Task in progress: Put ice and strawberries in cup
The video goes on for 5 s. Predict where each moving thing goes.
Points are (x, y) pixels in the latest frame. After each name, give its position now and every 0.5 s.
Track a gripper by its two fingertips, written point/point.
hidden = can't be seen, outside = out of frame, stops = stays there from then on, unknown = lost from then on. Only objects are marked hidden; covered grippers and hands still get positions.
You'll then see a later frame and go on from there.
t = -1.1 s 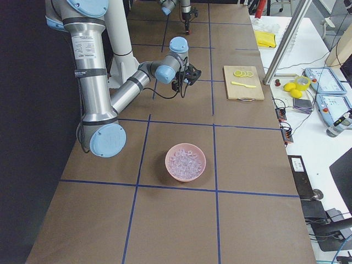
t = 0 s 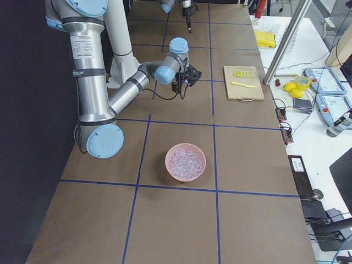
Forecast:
robot's left gripper: (190, 33)/(190, 34) (190, 47)/(191, 48) (186, 63)/(187, 64) (186, 65)/(187, 66) (186, 64)/(187, 66) (188, 52)/(189, 54) (191, 28)/(190, 31) (193, 3)/(191, 6) outside outside outside
robot's right gripper: (188, 82)/(179, 92) (189, 84)/(180, 95) (190, 86)/(180, 96) (190, 87)/(180, 97) (189, 88)/(180, 98) (190, 98)/(182, 110) (195, 123)/(188, 139) (191, 148)/(189, 167) (185, 159)/(185, 178) (183, 160)/(183, 179) (182, 163)/(183, 182)

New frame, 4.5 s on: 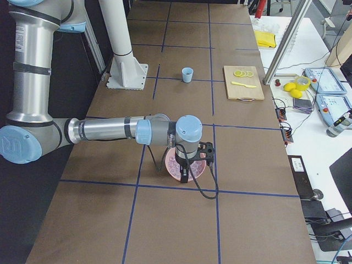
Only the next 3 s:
robot's right gripper: (183, 160)/(183, 179) (182, 163)/(183, 182) (182, 164)/(182, 183) (179, 168)/(181, 187) (184, 169)/(187, 188) stops

